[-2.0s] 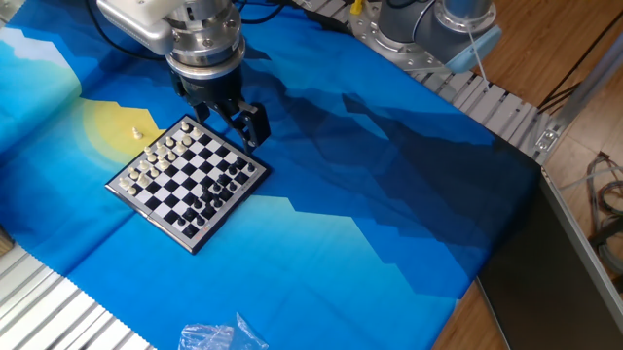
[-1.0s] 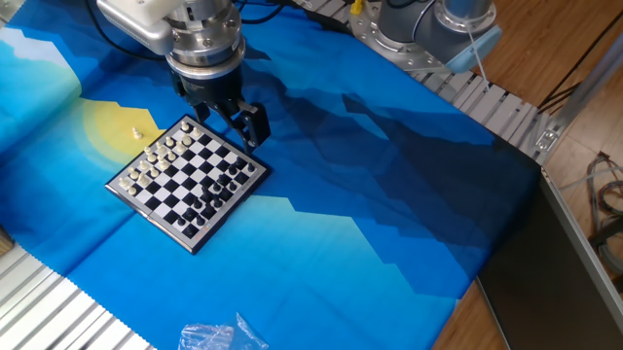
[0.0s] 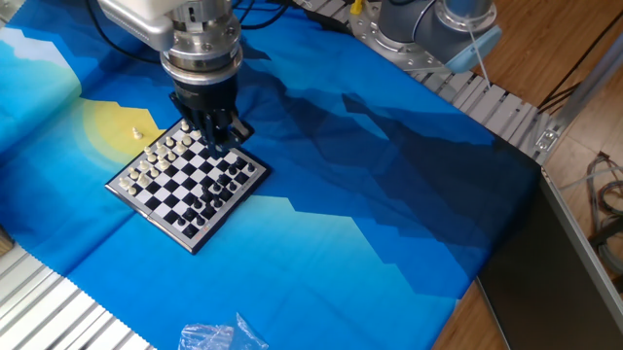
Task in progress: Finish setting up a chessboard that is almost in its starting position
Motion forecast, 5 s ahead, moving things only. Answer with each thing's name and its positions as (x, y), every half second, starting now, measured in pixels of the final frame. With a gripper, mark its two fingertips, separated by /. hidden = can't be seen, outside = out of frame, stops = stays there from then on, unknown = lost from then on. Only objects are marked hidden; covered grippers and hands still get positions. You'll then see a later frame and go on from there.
gripper: (217, 153)/(217, 152) (226, 148)/(226, 148) (235, 142)/(234, 142) (235, 142)/(235, 142) (232, 143)/(231, 143) (236, 142)/(236, 142) (232, 138)/(231, 138) (206, 132)/(205, 132) (165, 117)/(165, 117) (145, 110)/(144, 110) (145, 116)/(145, 116)

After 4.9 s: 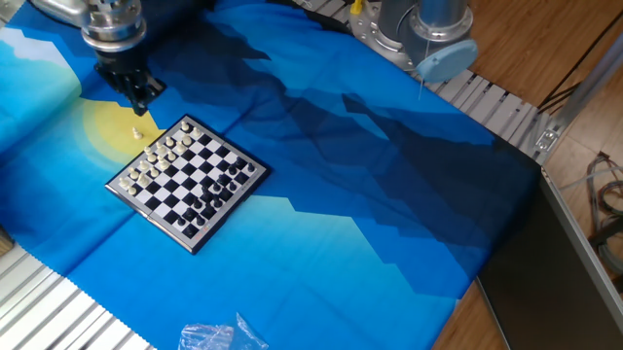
gripper: (143, 112)/(142, 112) (145, 119)/(144, 119) (141, 119)/(140, 119) (142, 116)/(142, 116) (132, 115)/(130, 113) (126, 122)/(119, 117) (127, 126)/(118, 120) (132, 127)/(121, 120) (135, 129)/(124, 123) (137, 132)/(125, 126) (137, 135)/(125, 129)

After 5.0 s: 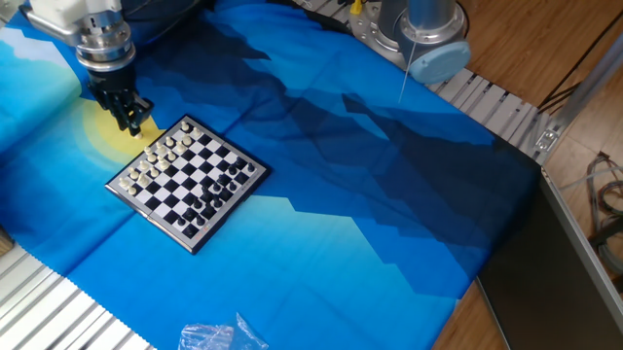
white chess piece: (136, 133) (136, 133) (136, 133) (136, 133) (136, 133) (136, 133) (135, 133) (135, 131) (134, 127) (126, 117) (128, 108)
gripper: (137, 135)/(126, 129) (140, 134)/(128, 128) (140, 134)/(129, 128) (141, 134)/(130, 129) (142, 134)/(131, 129) (141, 135)/(132, 131) (140, 135)/(134, 131) (140, 133)/(134, 130) (138, 128)/(132, 125) (131, 118)/(126, 115) (129, 109)/(124, 107)

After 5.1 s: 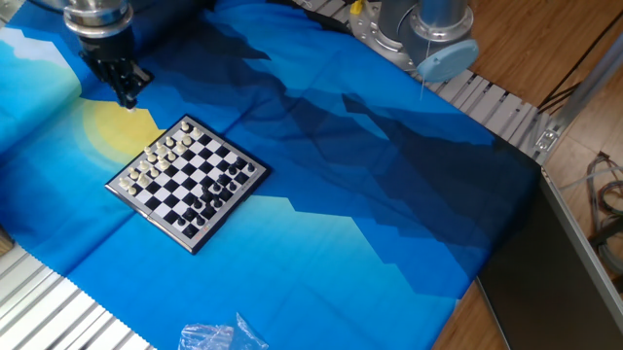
white chess piece: (129, 106) (139, 106) (143, 108) (144, 111) (151, 110) (156, 113) (160, 119) (163, 123) (167, 126) (169, 127) (172, 129)
gripper: (132, 106)/(128, 104) (142, 104)/(138, 102) (146, 107)/(142, 105) (147, 111)/(143, 109) (155, 108)/(152, 107) (157, 111)/(154, 110) (161, 116)/(159, 115) (166, 122)/(163, 121) (169, 125)/(167, 124) (172, 128)/(169, 126) (174, 129)/(172, 128)

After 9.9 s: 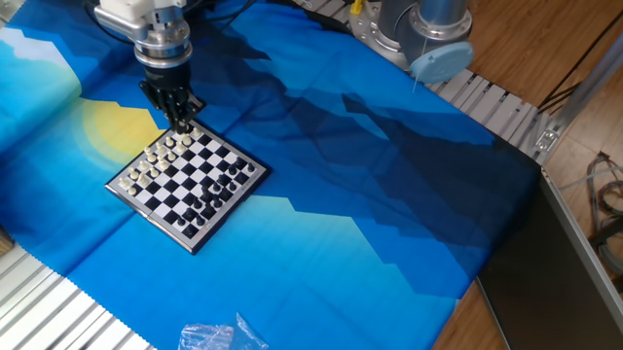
gripper: (183, 133)/(176, 129) (183, 133)/(175, 129) (183, 133)/(174, 129) (184, 134)/(174, 129) (184, 134)/(175, 129) (183, 132)/(174, 128) (181, 129)/(172, 125) (179, 125)/(171, 121) (180, 121)/(178, 119) (182, 114)/(181, 114) (186, 113)/(185, 113)

